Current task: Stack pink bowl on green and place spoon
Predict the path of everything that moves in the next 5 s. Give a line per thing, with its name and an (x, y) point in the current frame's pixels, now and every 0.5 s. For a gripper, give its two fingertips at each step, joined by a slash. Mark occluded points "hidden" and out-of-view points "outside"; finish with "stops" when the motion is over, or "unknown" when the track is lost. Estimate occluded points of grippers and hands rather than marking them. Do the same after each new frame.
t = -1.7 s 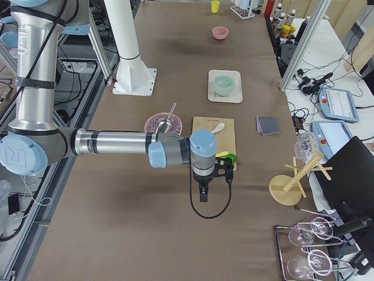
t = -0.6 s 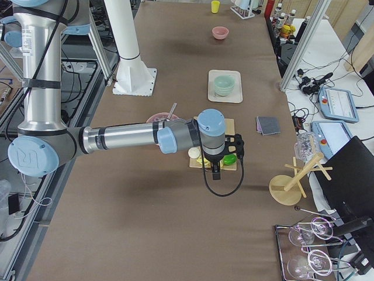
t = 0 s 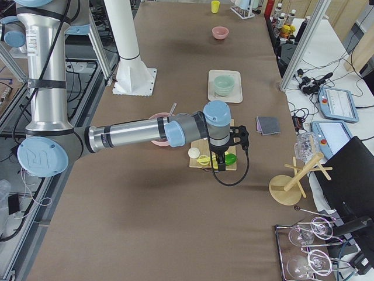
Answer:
small pink bowl: (220, 33) (220, 33) (220, 33) (220, 33) (220, 33) (220, 33) (221, 33) (222, 33) (230, 35) (226, 51) (223, 67)
robot's left gripper: outside outside/(219, 1) (221, 8)/(220, 13) (221, 19)/(220, 24) (220, 22)/(219, 27) (219, 26)/(218, 29) (219, 28)/(219, 28) (221, 28)/(221, 28) (226, 30)/(226, 30) (222, 43)/(222, 44) (218, 60)/(218, 61)
robot's right gripper: (219, 149)/(221, 168) (219, 145)/(223, 162) (223, 134)/(226, 149) (223, 131)/(226, 146) stops

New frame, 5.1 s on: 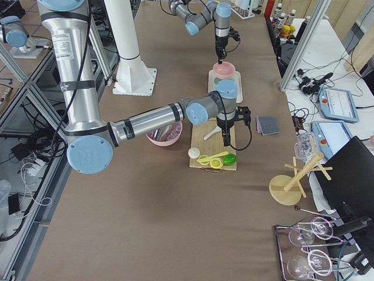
small pink bowl: (224, 70) (224, 73) (225, 77) (225, 79) stops
robot's left gripper: (219, 64)/(219, 64) (220, 69)/(220, 70) (221, 71)/(221, 71) (220, 73)/(221, 73) (219, 74)/(219, 74) (219, 75)/(219, 75) (219, 69)/(223, 74) (223, 44)/(225, 49) (224, 16)/(222, 19) (218, 2)/(215, 5) (217, 1)/(213, 4)
robot's right gripper: (224, 130)/(226, 145) (224, 130)/(226, 145) (224, 130)/(226, 145) (224, 130)/(226, 145) (224, 130)/(226, 145) (224, 130)/(226, 145) (224, 130)/(226, 145) (225, 125)/(229, 139) (221, 122)/(229, 133) (211, 123)/(221, 132) (206, 127)/(215, 135)

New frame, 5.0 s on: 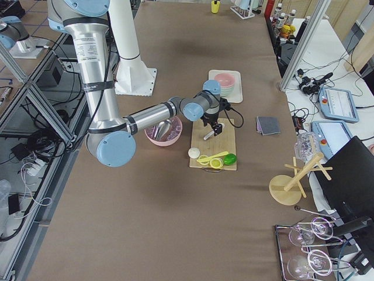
white spoon: (215, 131) (215, 131) (215, 130) (215, 130) (219, 117) (224, 98) (230, 79) (230, 74) (228, 76) (226, 78) (224, 79)
robot's right gripper: (206, 126)/(215, 135) (207, 131)/(213, 137) (208, 133)/(212, 136) (208, 134)/(211, 137) (212, 130)/(214, 132) (223, 109)/(224, 111) (224, 80)/(224, 82) (221, 72)/(221, 74) (217, 77)/(217, 79) stops

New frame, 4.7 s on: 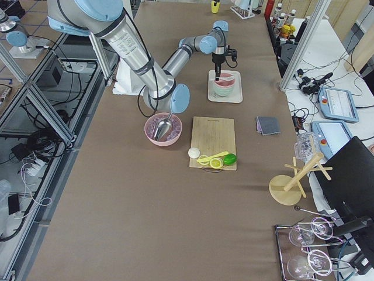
robot's left gripper: (216, 3)/(213, 6) (216, 3)/(213, 6) (216, 3)/(213, 6) (216, 3)/(213, 6) (215, 2)/(213, 6) outside outside stops
robot's right gripper: (217, 79)/(217, 81) (217, 79)/(217, 81) (217, 81)/(217, 83) (217, 80)/(218, 84) (226, 79)/(228, 87) (245, 90)/(247, 101) (252, 126)/(258, 141) (233, 173)/(236, 192) (206, 195)/(205, 217) (202, 188)/(199, 209) (203, 179)/(200, 200)

